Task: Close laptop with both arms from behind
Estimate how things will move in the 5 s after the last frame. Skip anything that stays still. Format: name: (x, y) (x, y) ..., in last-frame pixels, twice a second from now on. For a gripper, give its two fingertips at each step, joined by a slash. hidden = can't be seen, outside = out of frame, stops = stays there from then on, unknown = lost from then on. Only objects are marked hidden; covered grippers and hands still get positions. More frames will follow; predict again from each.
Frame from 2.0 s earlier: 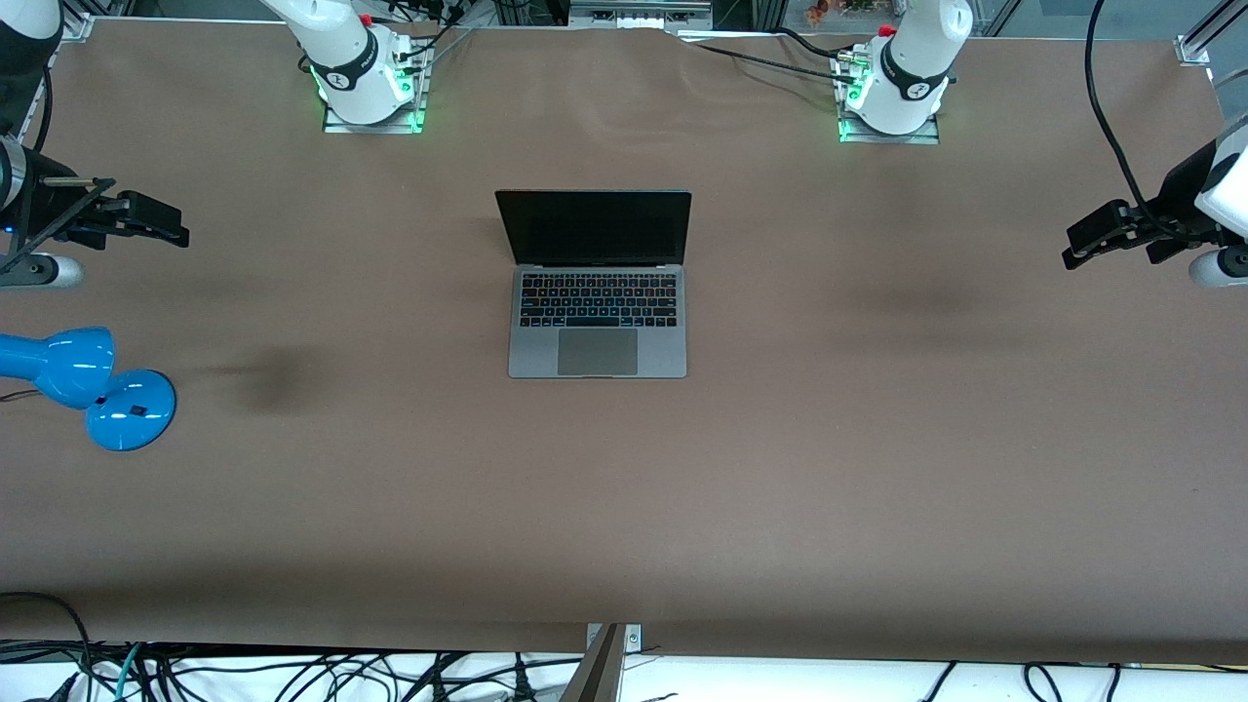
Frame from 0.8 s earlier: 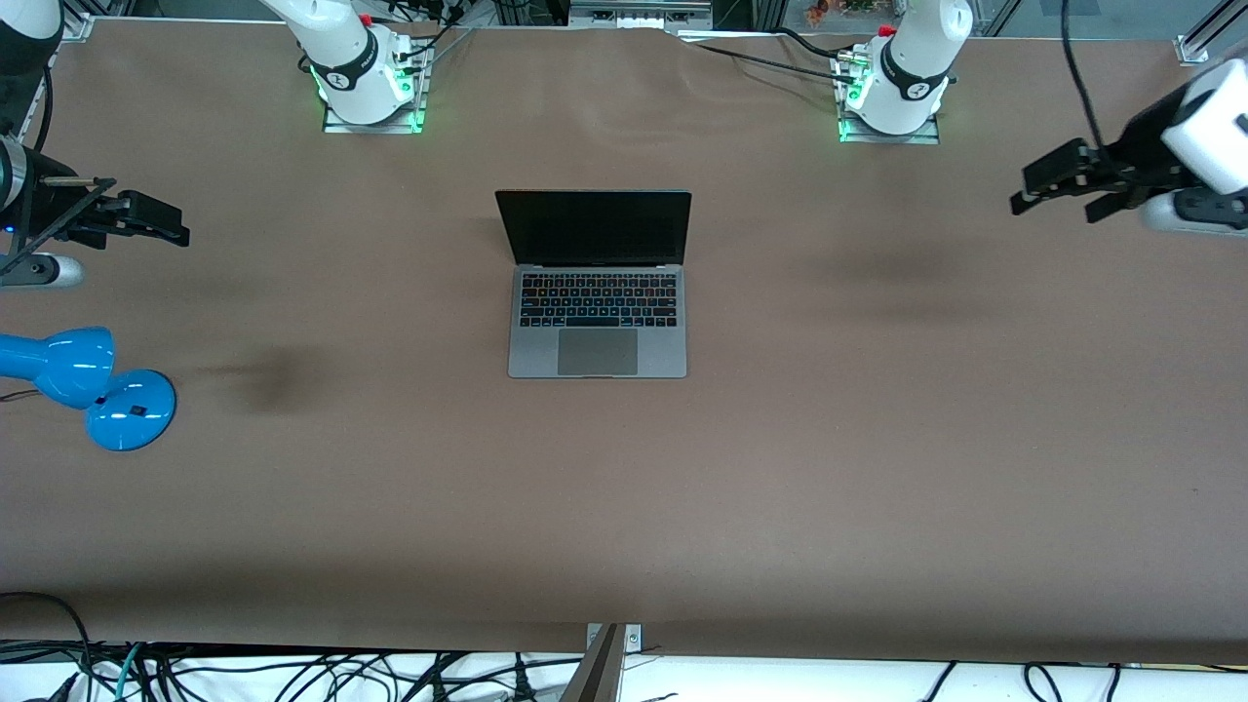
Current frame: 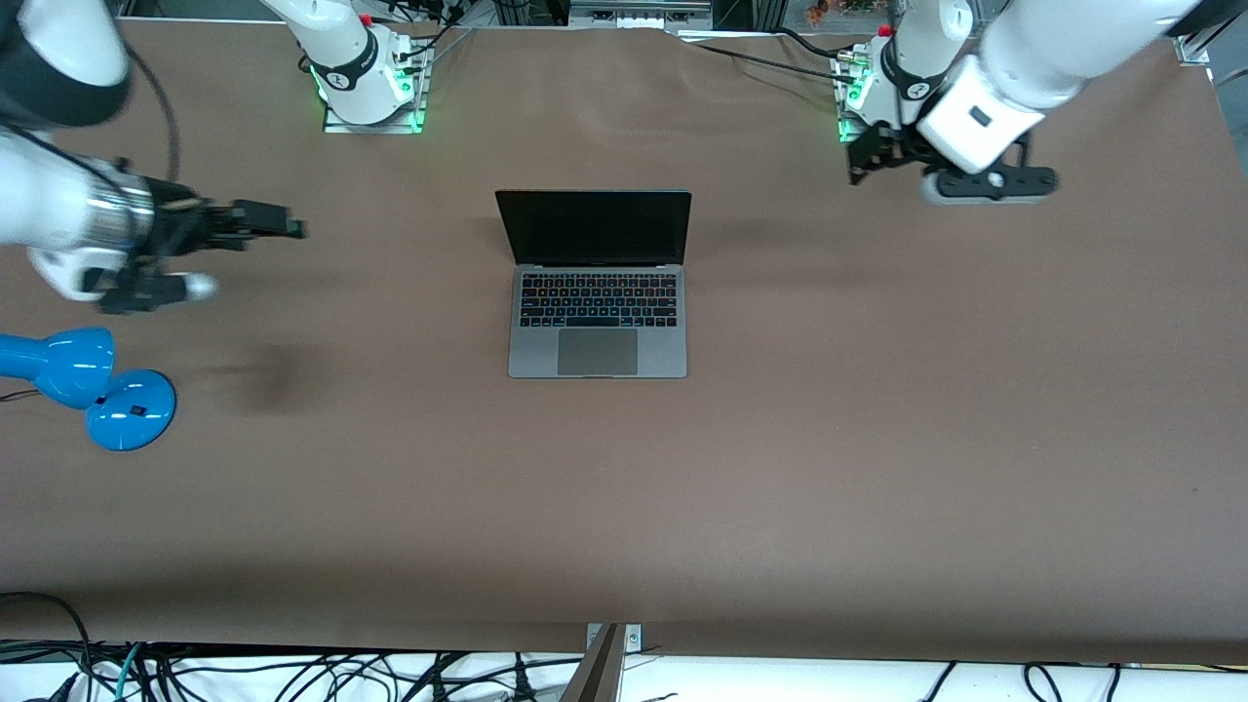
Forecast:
grey laptop: (597, 283) (597, 283) (597, 283) (597, 283) (597, 283) (597, 283) (597, 286) (597, 295) (597, 304) (597, 311) (597, 319)
robot's left gripper: (851, 178)/(920, 176) (778, 158)/(843, 151) (726, 140)/(785, 132) (702, 123)/(724, 119) (677, 135)/(678, 135) (668, 153)/(668, 153) (666, 185)/(666, 185) (664, 204)/(665, 203) (669, 229)/(669, 229) (669, 244)/(670, 244) (671, 263)/(672, 263)
robot's right gripper: (246, 243)/(301, 232) (387, 239)/(443, 217) (485, 202)/(541, 198) (524, 174)/(545, 175) (522, 155)/(527, 155) (520, 159)/(525, 159) (509, 183)/(514, 183) (515, 203)/(521, 203) (506, 222)/(512, 222) (512, 242)/(517, 242) (518, 262)/(524, 261)

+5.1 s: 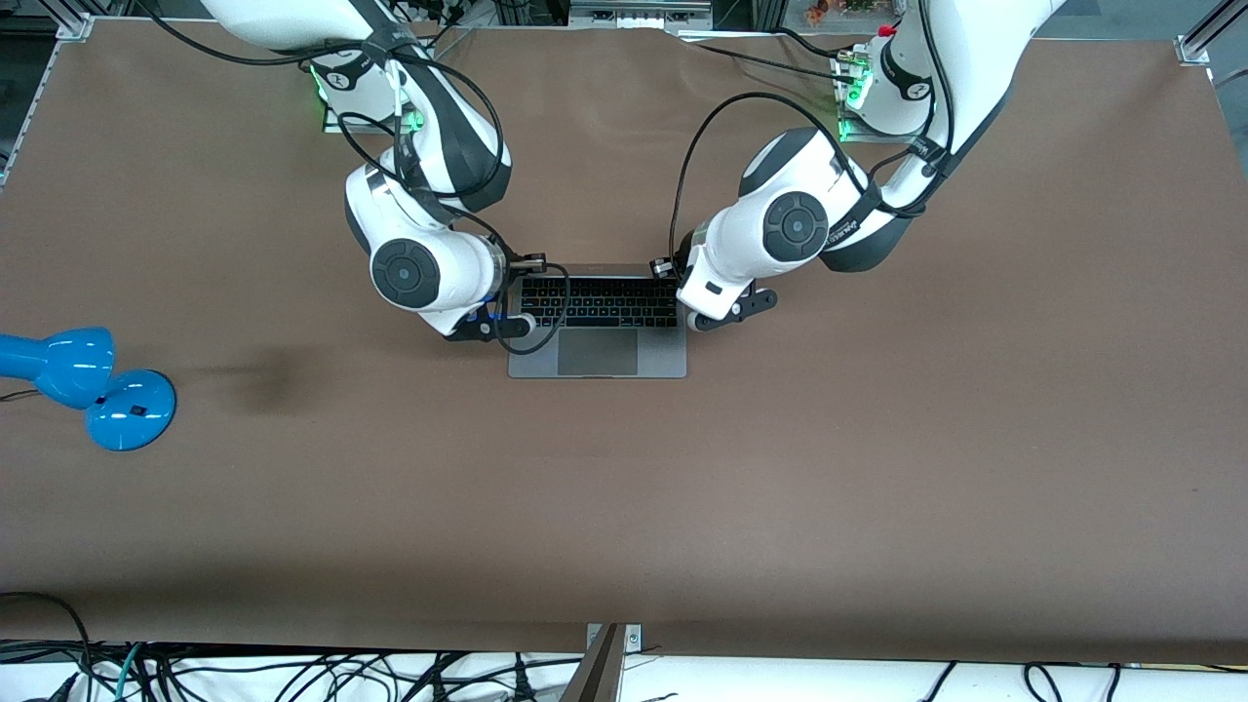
robot's left gripper: (671, 265)/(672, 265) (674, 281)/(674, 281) (669, 295)/(669, 295) (671, 308)/(672, 307) (670, 314)/(671, 313) (670, 321)/(671, 320) (669, 326)/(670, 326) (668, 331)/(669, 331) (666, 333)/(666, 333) (661, 336)/(667, 333) (652, 350)/(688, 333)
robot's right gripper: (518, 264)/(524, 264) (518, 281)/(523, 281) (519, 298)/(524, 298) (521, 309)/(526, 309) (524, 321)/(529, 321) (527, 333)/(532, 332) (528, 340)/(533, 339) (530, 345)/(535, 345) (533, 350)/(537, 350) stops

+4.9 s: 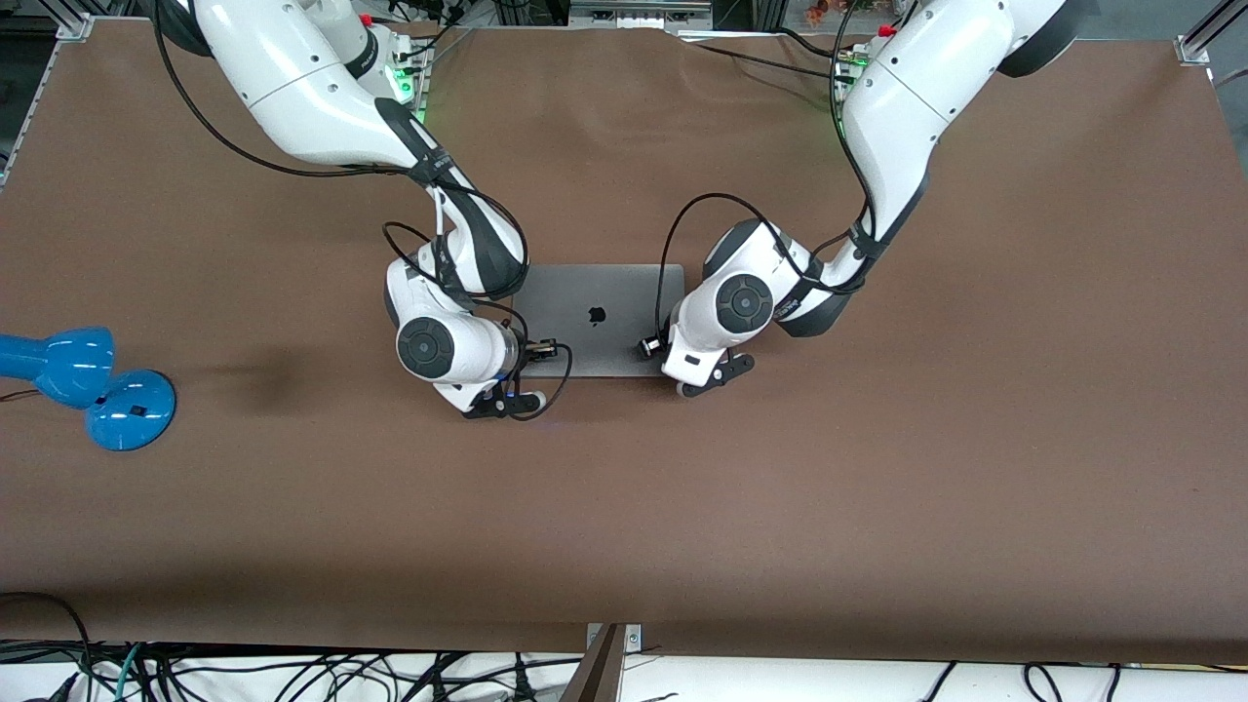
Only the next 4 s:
robot's left gripper: (652, 346)/(680, 333) (658, 334)/(706, 314) (685, 305)/(741, 292) (762, 256)/(826, 246) (865, 218)/(934, 214) (939, 209)/(1012, 207) (988, 221)/(1070, 219) (993, 232)/(1075, 233) (997, 241)/(1078, 241)
robot's right gripper: (532, 355)/(540, 354) (479, 343)/(525, 336) (361, 309)/(426, 303) (237, 289)/(313, 291) (148, 267)/(227, 271) (100, 241)/(177, 245) (110, 237)/(186, 241) (103, 220)/(180, 224) (95, 211)/(174, 215)

